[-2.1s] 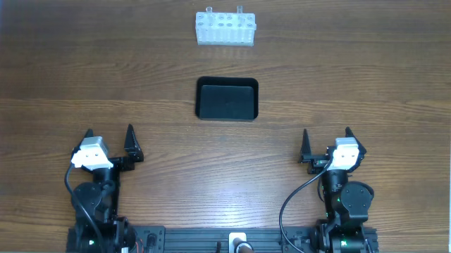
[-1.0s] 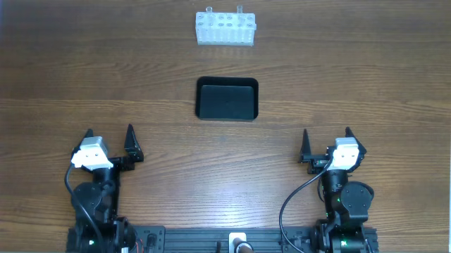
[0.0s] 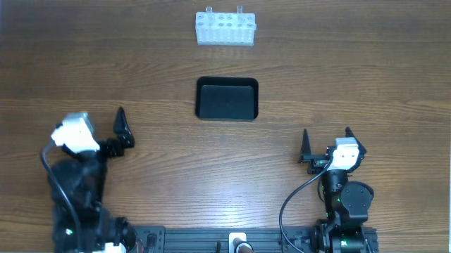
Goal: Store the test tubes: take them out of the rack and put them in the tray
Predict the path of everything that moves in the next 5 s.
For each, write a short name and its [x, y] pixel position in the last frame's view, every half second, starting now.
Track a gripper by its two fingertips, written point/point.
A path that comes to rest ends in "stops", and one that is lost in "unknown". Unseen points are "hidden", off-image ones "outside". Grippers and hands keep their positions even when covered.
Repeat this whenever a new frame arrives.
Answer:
robot's left gripper: [80, 113]/[120, 107] [108, 57]/[150, 56] [170, 29]/[207, 32] [192, 9]/[226, 11] [197, 12]/[230, 14] [198, 10]/[230, 12] [200, 12]/[230, 14] [201, 13]/[228, 14] [202, 13]/[227, 15] [208, 15]/[221, 16] [213, 16]/[216, 16]

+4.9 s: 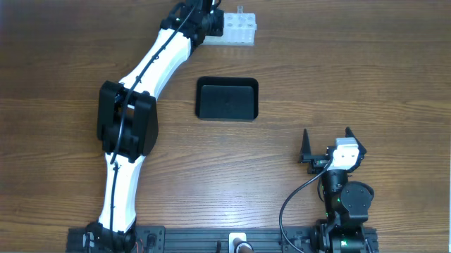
clear test tube: hidden hidden hidden [210, 13] [211, 64] [210, 89] [210, 96] [210, 99] [212, 101] stops
robot's left gripper: [212, 15]/[217, 16] [213, 15]/[216, 16] [213, 13]/[216, 14] outside [209, 53]/[213, 53] [210, 75]/[213, 75] [211, 85]/[214, 85] [211, 90]/[214, 90] [208, 89]/[219, 89] [207, 34]/[229, 34] [202, 6]/[228, 7]

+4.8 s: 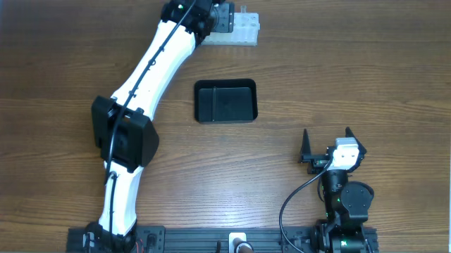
clear test tube: [214, 104] [209, 104] [202, 104] stops
clear test tube: hidden hidden hidden hidden hidden hidden [211, 3] [208, 41] [210, 79] [213, 95] [214, 100]
robot's left gripper: [203, 13]/[228, 14] outside [203, 2]/[227, 3] [211, 3]/[220, 3] [215, 3]/[218, 4] [215, 1]/[218, 1] outside [211, 17]/[214, 17] [211, 58]/[215, 57] [215, 77]/[219, 76] [216, 84]/[219, 84]

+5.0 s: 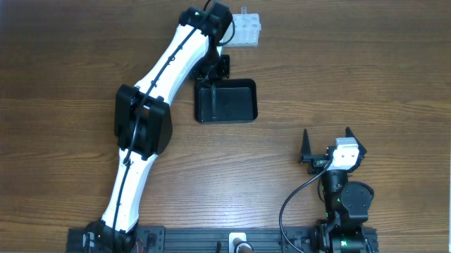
robot's left gripper: [216, 84]/[219, 84] [216, 87]/[220, 87] [215, 88]/[222, 88] [216, 75]/[225, 75] [193, 33]/[220, 32] [145, 32]/[189, 26] [126, 77]/[166, 70] [91, 95]/[127, 85] [84, 117]/[119, 110] [91, 131]/[127, 125] [99, 128]/[137, 126]

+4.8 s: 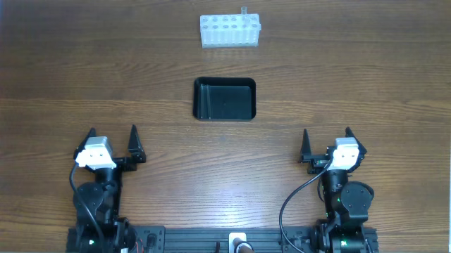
robot's right gripper: [308, 130]/[346, 128] [308, 130]/[346, 128] [308, 130]/[346, 128] [308, 130]/[346, 128] [313, 128]/[354, 126] [335, 65]/[388, 61] [290, 31]/[337, 21] [263, 4]/outside [246, 4]/[281, 1] [238, 9]/[270, 6] [236, 14]/[267, 12]

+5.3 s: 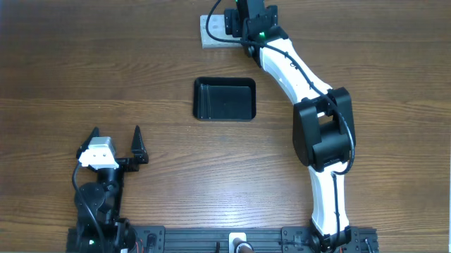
robot's right gripper: [233, 13]/[264, 11] [233, 18]/[260, 14] [240, 17]/[252, 15] [243, 17]/[247, 16] [240, 18]/[242, 17] [240, 17]/[242, 17] outside [238, 20]/[241, 19] [243, 62]/[246, 62] [240, 81]/[243, 81] [239, 81]/[242, 81]

